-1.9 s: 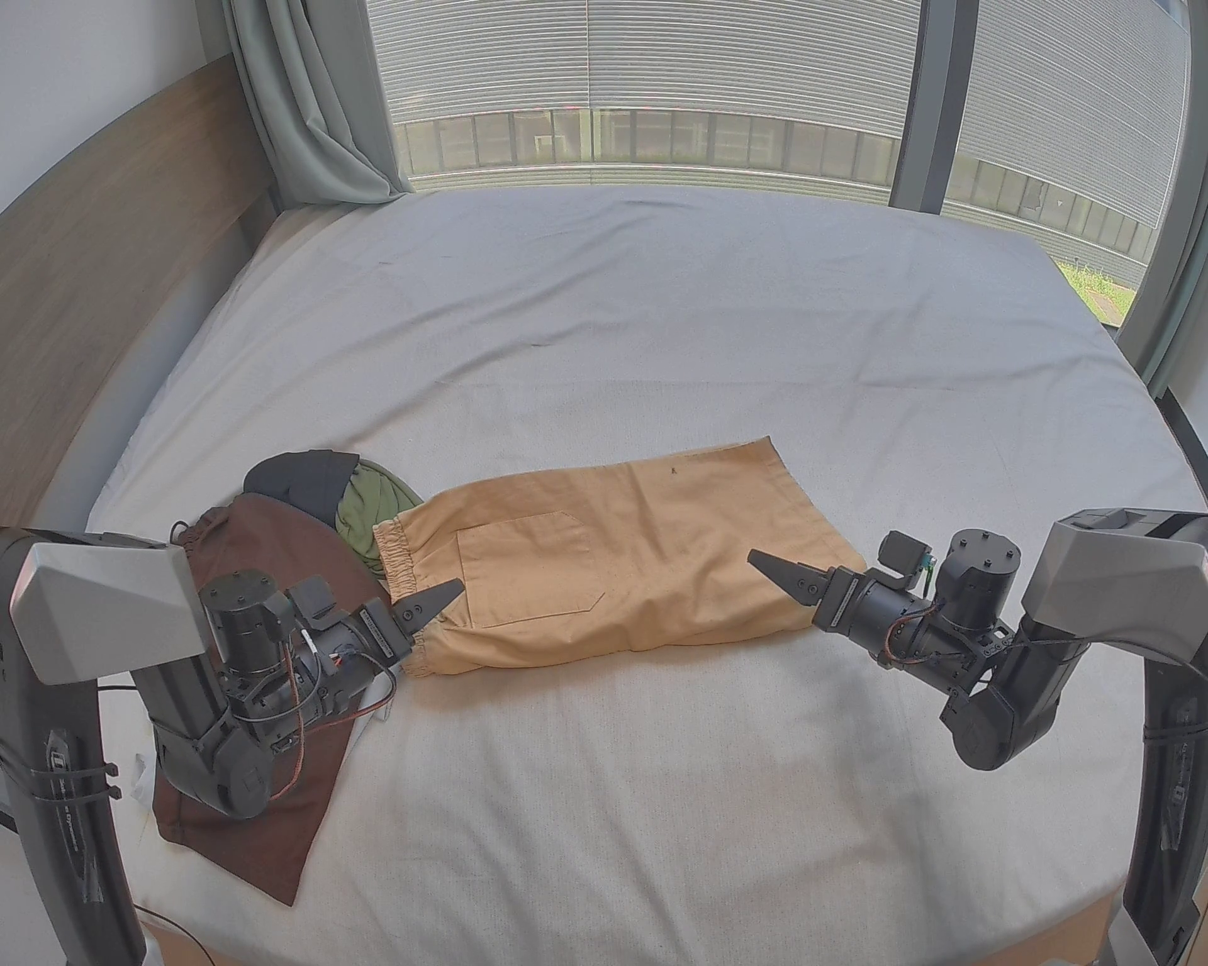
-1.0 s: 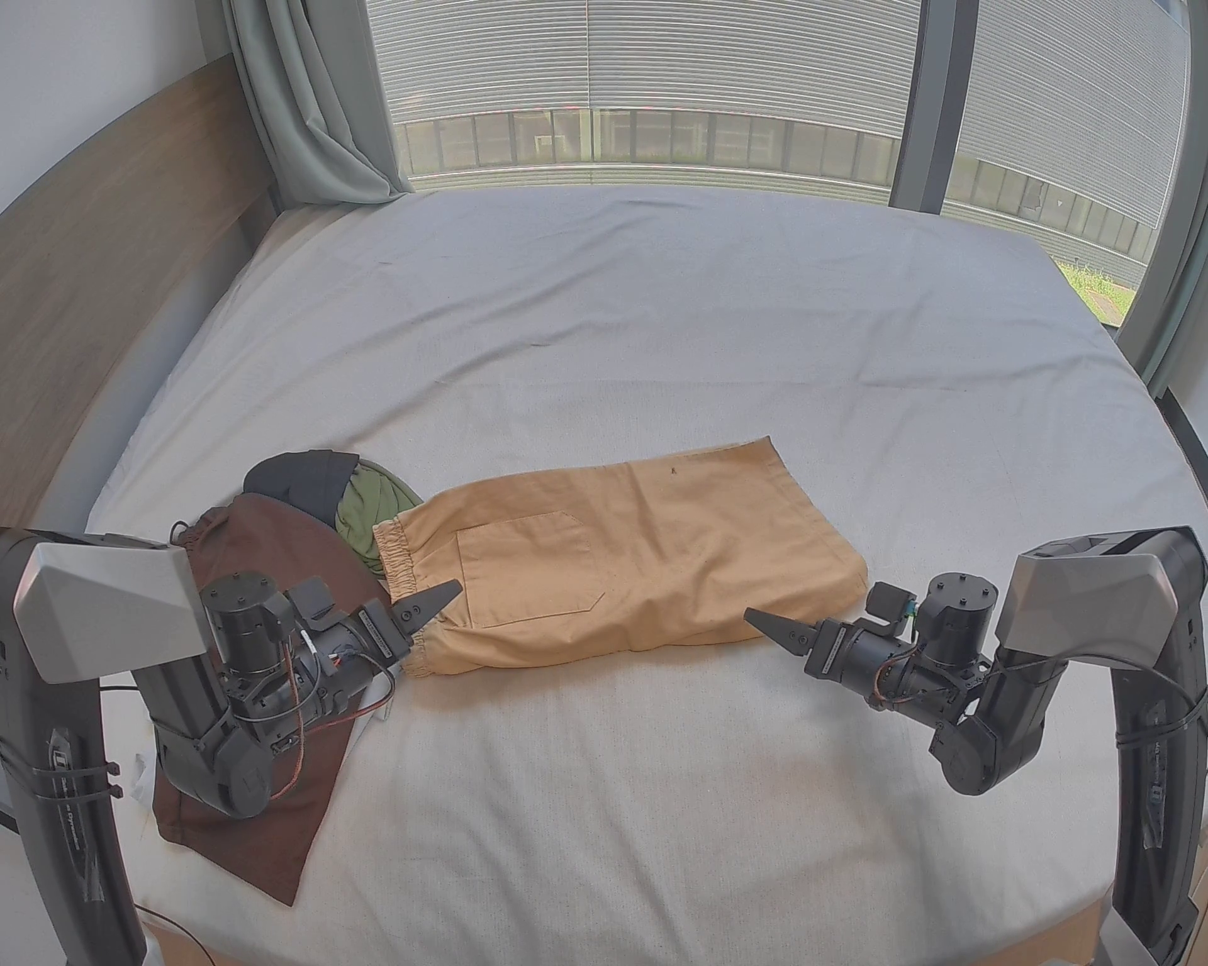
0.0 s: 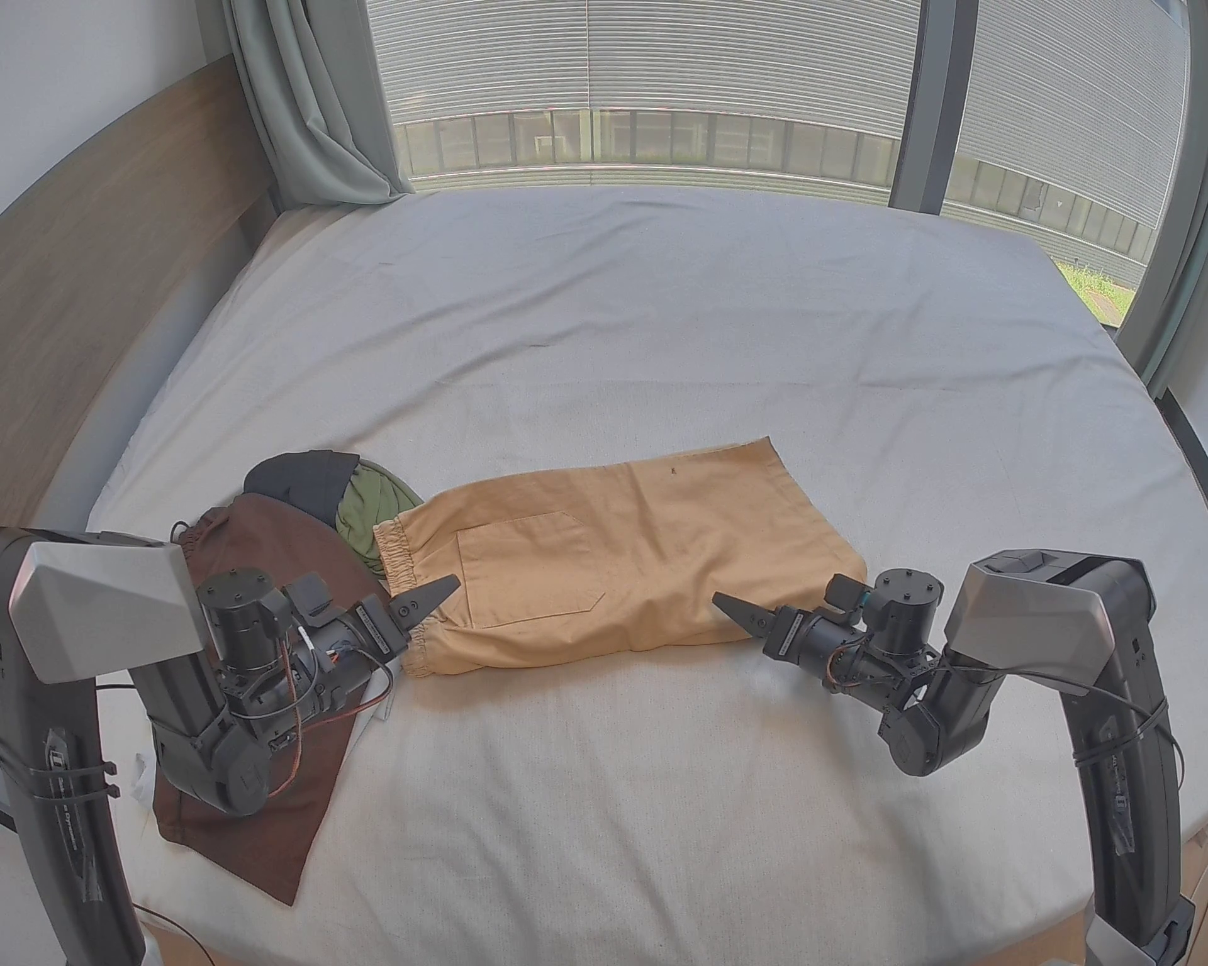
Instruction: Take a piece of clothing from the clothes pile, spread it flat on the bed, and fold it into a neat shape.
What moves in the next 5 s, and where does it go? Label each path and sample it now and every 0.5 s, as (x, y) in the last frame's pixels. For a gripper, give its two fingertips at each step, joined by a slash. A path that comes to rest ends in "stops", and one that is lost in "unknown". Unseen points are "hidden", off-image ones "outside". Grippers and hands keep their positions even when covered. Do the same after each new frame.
tan shorts: (623, 562) (623, 562) (623, 562) (623, 562) (624, 564) (626, 567) (630, 572) (640, 584) (657, 608) (670, 628) (691, 655)
robot's right gripper: (719, 596)/(767, 609) (711, 580)/(757, 598) (711, 581)/(757, 599) (698, 584)/(745, 602) (712, 596)/(731, 603) (725, 607)/(727, 608) (733, 613)/(736, 615) (744, 629)/(747, 630) (763, 661)/(767, 662) (777, 693)/(781, 693) (803, 726)/(806, 726)

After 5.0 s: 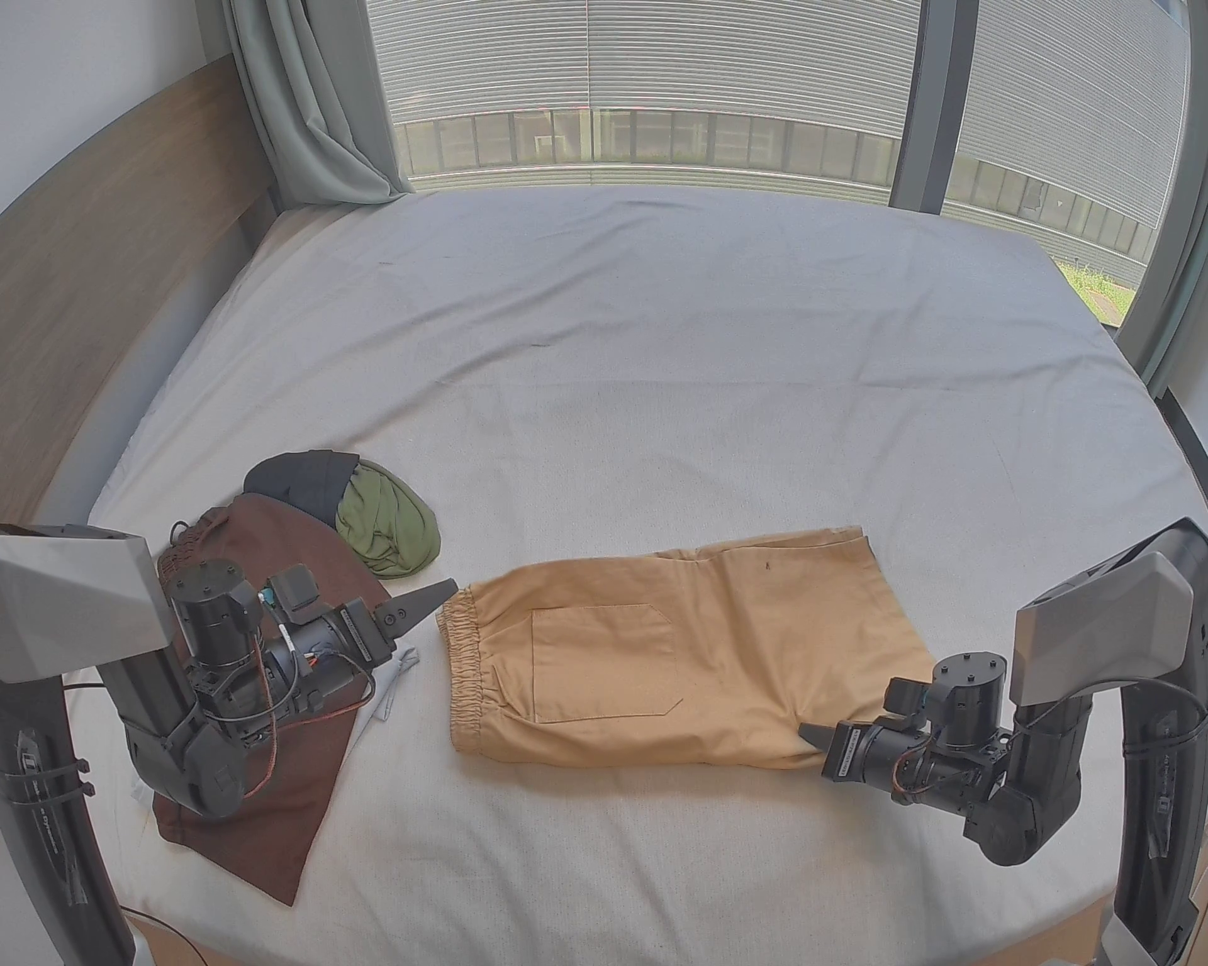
tan shorts: (691, 655) (700, 674) stops
robot's left gripper: (407, 612)/(454, 590) (413, 625)/(460, 613) (413, 631)/(462, 627) (414, 627)/(464, 625) (414, 625)/(463, 624) (419, 637)/(466, 643) (422, 659)/(467, 670) (430, 686)/(476, 692) (445, 709)/(490, 713) (461, 719)/(504, 713) (475, 697)/(520, 669)
robot's right gripper: (803, 726)/(806, 726) (812, 756)/(816, 756) (811, 760)/(815, 760) (788, 768)/(845, 768) (794, 822)/(858, 802) (785, 798)/(847, 771) (779, 755)/(841, 732) (774, 752)/(836, 728) (770, 759)/(832, 735) (768, 766)/(830, 742) (765, 770)/(828, 746)

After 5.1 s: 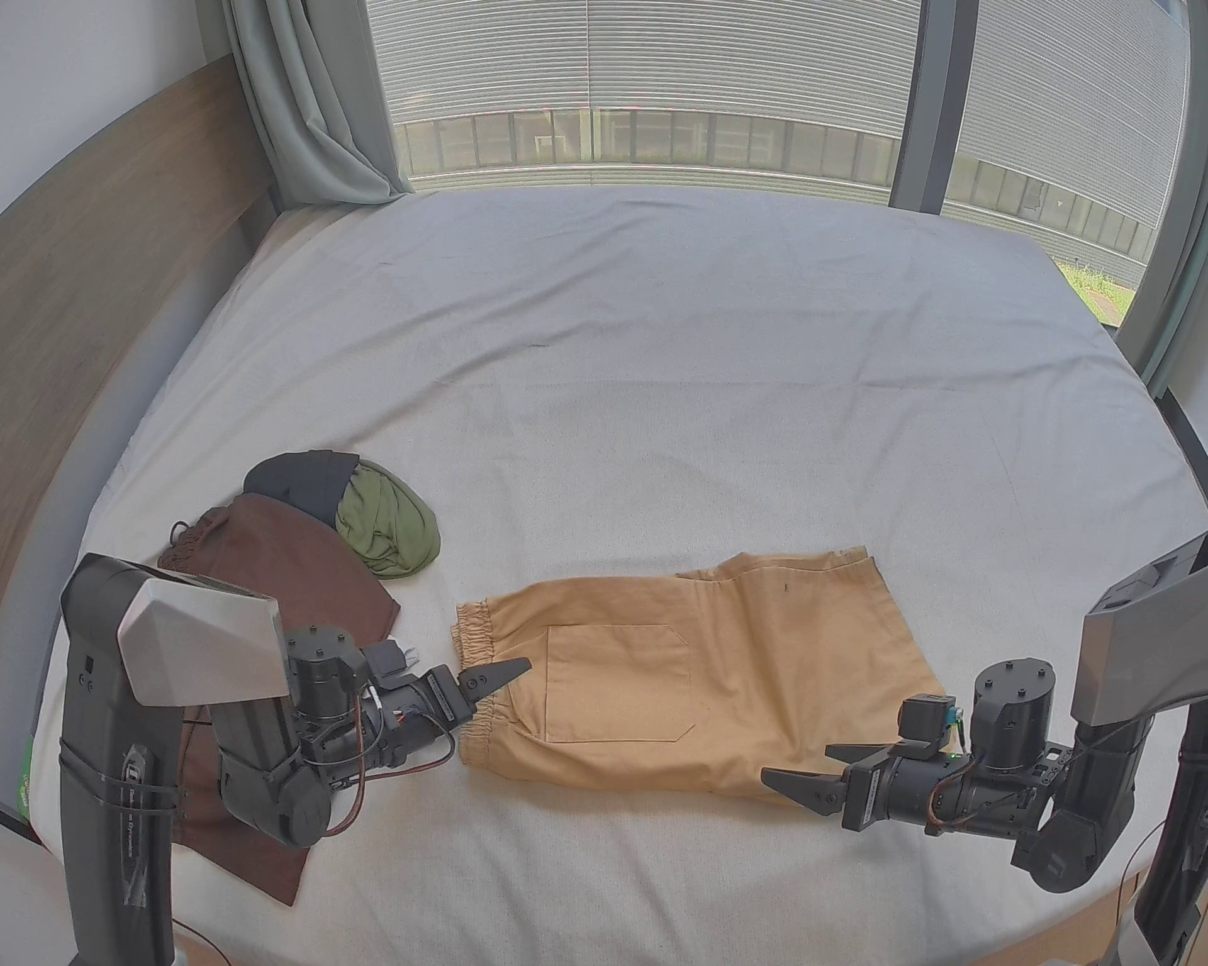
tan shorts: (702, 679) (702, 679) (701, 678) (688, 679) (663, 683) (638, 687) (625, 687) (602, 687) (579, 689) (574, 689) (584, 691)
robot's left gripper: (482, 695)/(528, 666) (490, 697)/(536, 668) (506, 686)/(512, 682) (486, 678)/(492, 674) (452, 680)/(456, 676) (433, 668)/(437, 665) (416, 661)/(420, 658) (393, 655)/(396, 652) (365, 651)/(367, 648) (362, 649)/(364, 646) (390, 653)/(392, 651)
robot's right gripper: (765, 769)/(827, 746) (763, 769)/(826, 746) (764, 765)/(827, 743) (773, 743)/(835, 728) (773, 747)/(834, 732) stops

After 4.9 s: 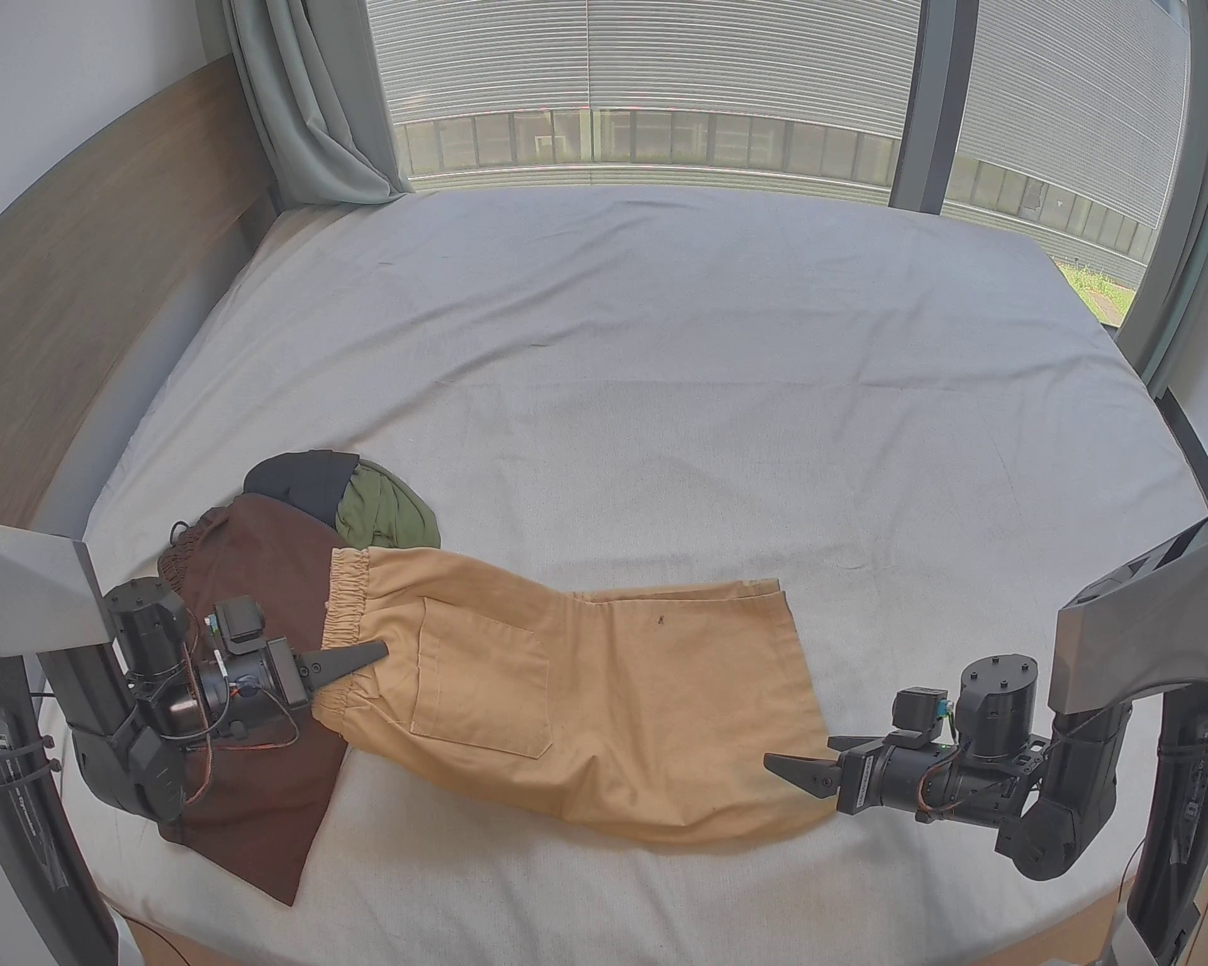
tan shorts: (581, 690) (593, 692) (606, 694) (617, 694) (632, 694) (651, 695) (670, 698) (684, 703) (690, 707) (692, 711) (699, 714)
robot's left gripper: (383, 653)/(386, 651) (410, 656)/(414, 655) (436, 661)/(440, 660) (463, 663)/(468, 661) (492, 640)/(497, 638) (541, 634)/(547, 631) (585, 645)/(591, 642) (634, 669)/(640, 666) (671, 674)/(677, 671) (686, 682)/(693, 678) (666, 684)/(711, 659)
robot's right gripper: (768, 755)/(830, 738) (767, 755)/(830, 738) (767, 755)/(829, 738) (766, 755)/(828, 737) (768, 747)/(831, 729) (769, 739)/(831, 722) (769, 724)/(832, 708) (769, 702)/(832, 689) (768, 687)/(831, 675) stops

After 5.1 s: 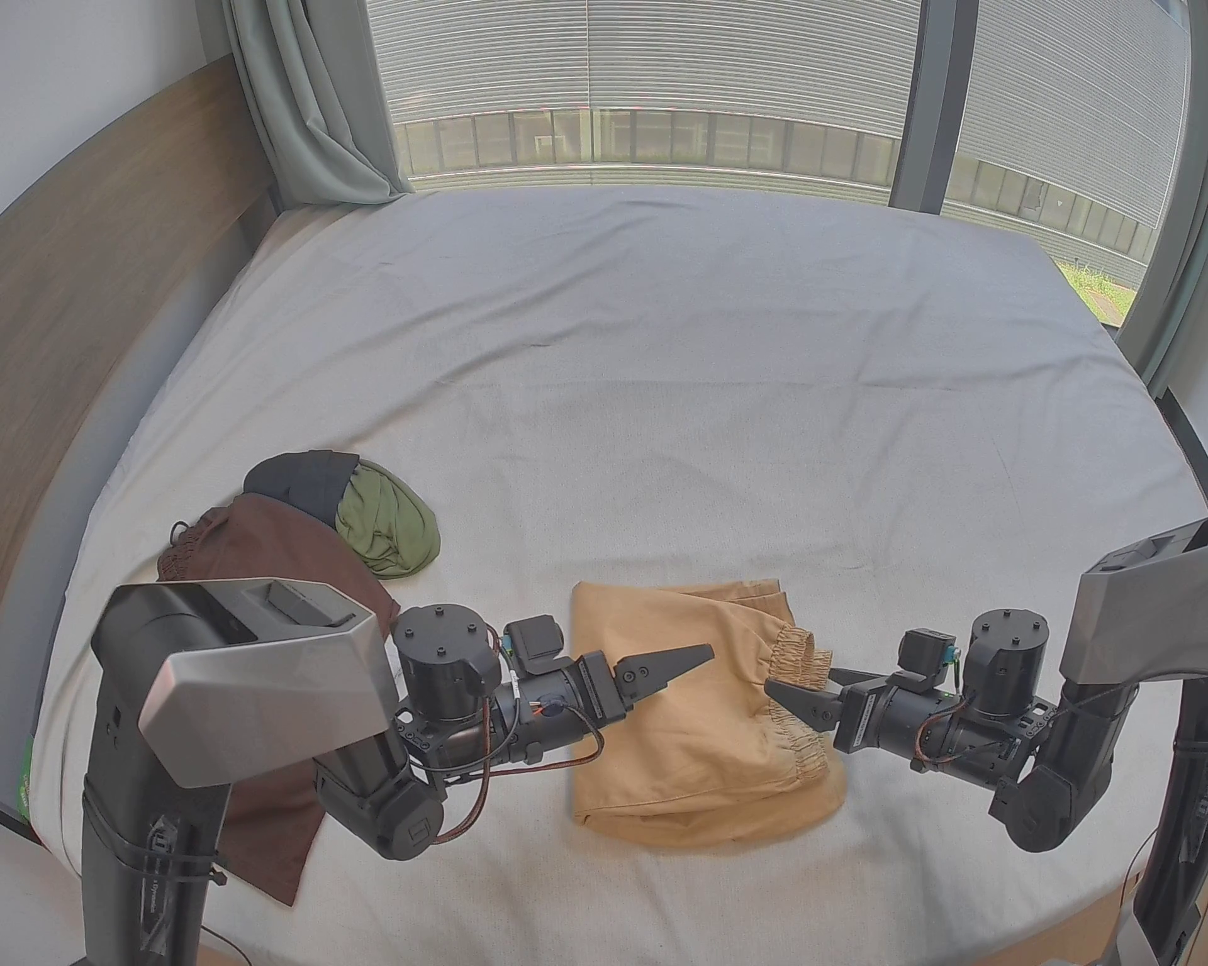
robot's left gripper: (662, 681)/(708, 655) (620, 666)/(668, 645) (582, 674)/(635, 664) (546, 660)/(597, 648) (502, 649)/(558, 651) (441, 650)/(505, 703) (406, 670)/(465, 744) (393, 665)/(453, 739) (392, 668)/(452, 742) stops
robot's right gripper: (769, 680)/(832, 669) (734, 701)/(796, 692) (721, 744)/(784, 733) (727, 793)/(792, 779) (726, 788)/(791, 773) (728, 771)/(793, 755) (764, 747)/(828, 728) (783, 767)/(847, 753) (779, 782)/(842, 771) (735, 770)/(794, 778) (727, 764)/(786, 771)

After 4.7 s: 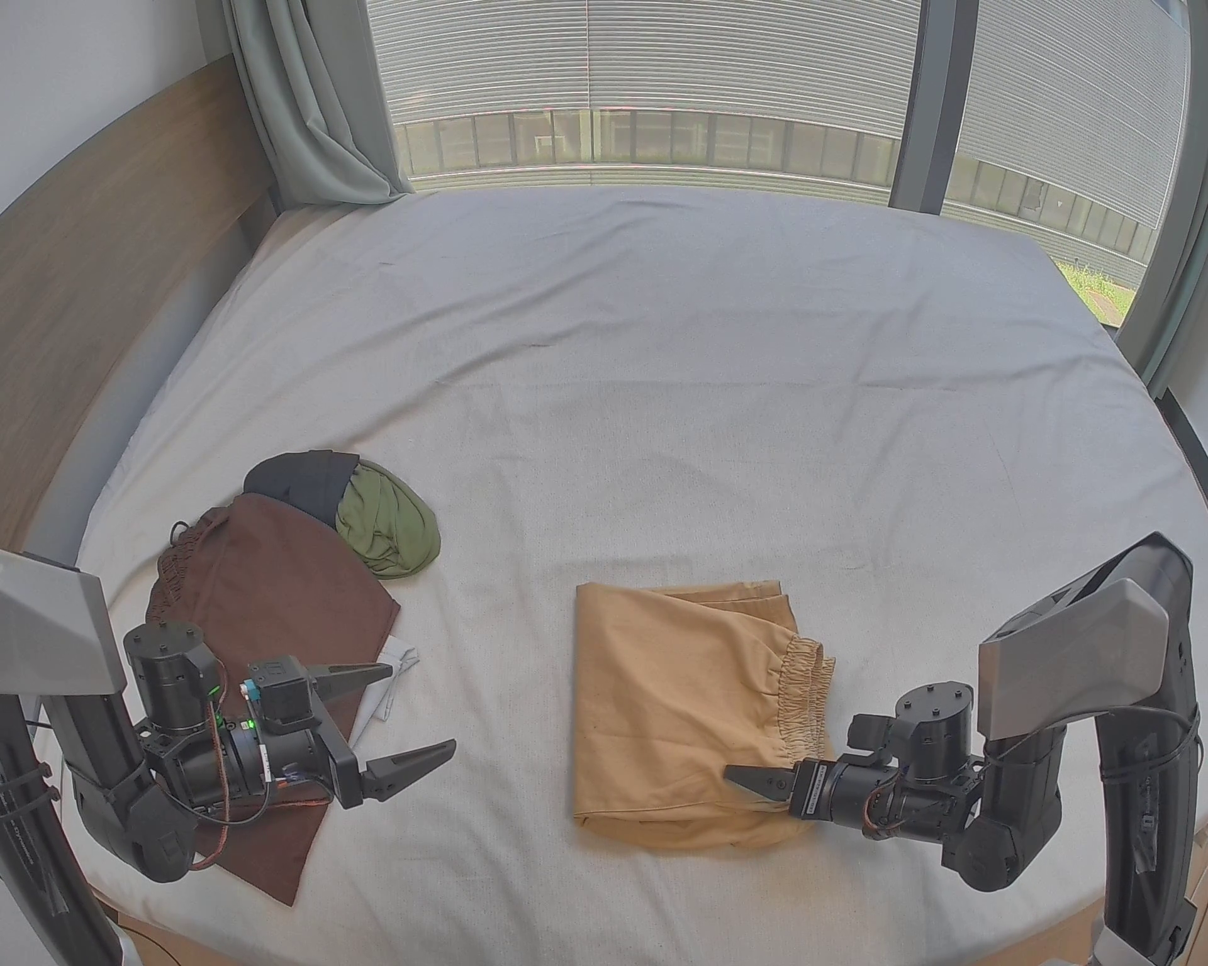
tan shorts: (698, 715) (698, 714) (697, 713) (694, 712) (688, 706) (680, 699) (675, 696) (668, 692) (659, 662) (652, 584) (653, 529)
robot's right gripper: (728, 766)/(787, 774) (742, 766)/(773, 770) (751, 766)/(760, 767) (746, 753)/(755, 754) (736, 731)/(745, 732) (719, 714)/(728, 714) (709, 708)/(717, 708) (705, 699)/(712, 697) (694, 635)/(700, 633) (691, 549)/(697, 548) (694, 477)/(699, 478)

